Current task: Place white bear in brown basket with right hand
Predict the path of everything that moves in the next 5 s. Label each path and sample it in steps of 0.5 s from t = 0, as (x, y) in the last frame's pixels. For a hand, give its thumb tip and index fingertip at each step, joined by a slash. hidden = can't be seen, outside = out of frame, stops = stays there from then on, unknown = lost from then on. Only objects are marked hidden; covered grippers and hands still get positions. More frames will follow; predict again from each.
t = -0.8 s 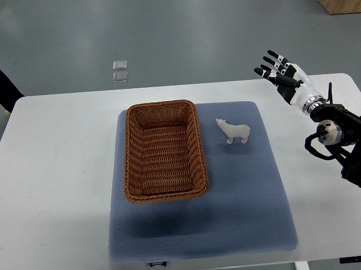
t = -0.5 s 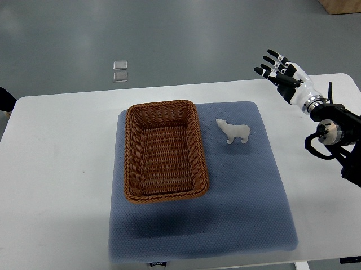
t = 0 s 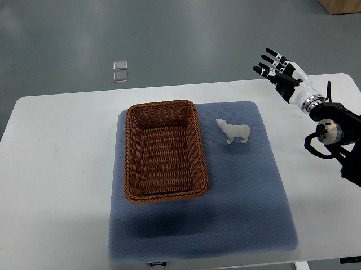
white toy bear: (234, 131) (234, 131) (234, 131) (234, 131) (234, 131) (234, 131) (234, 131) (234, 133) (234, 126) (218, 110) (197, 115)
right robot hand: (254, 68)/(267, 49) (254, 66)/(267, 48) (248, 87)/(253, 62) (241, 108)/(239, 76) (235, 129)/(225, 90) (243, 142)/(228, 115) (245, 144)/(230, 119) (243, 143)/(232, 124) (243, 135)/(235, 119) (227, 120)/(219, 103) (207, 119)/(195, 96)

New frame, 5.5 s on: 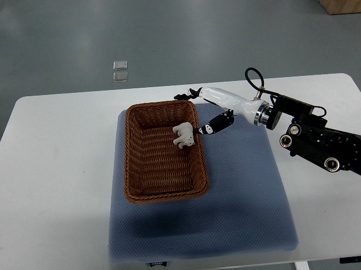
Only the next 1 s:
right robot hand: (195, 131)/(175, 97) (212, 104)/(207, 66) (254, 66)/(270, 39)

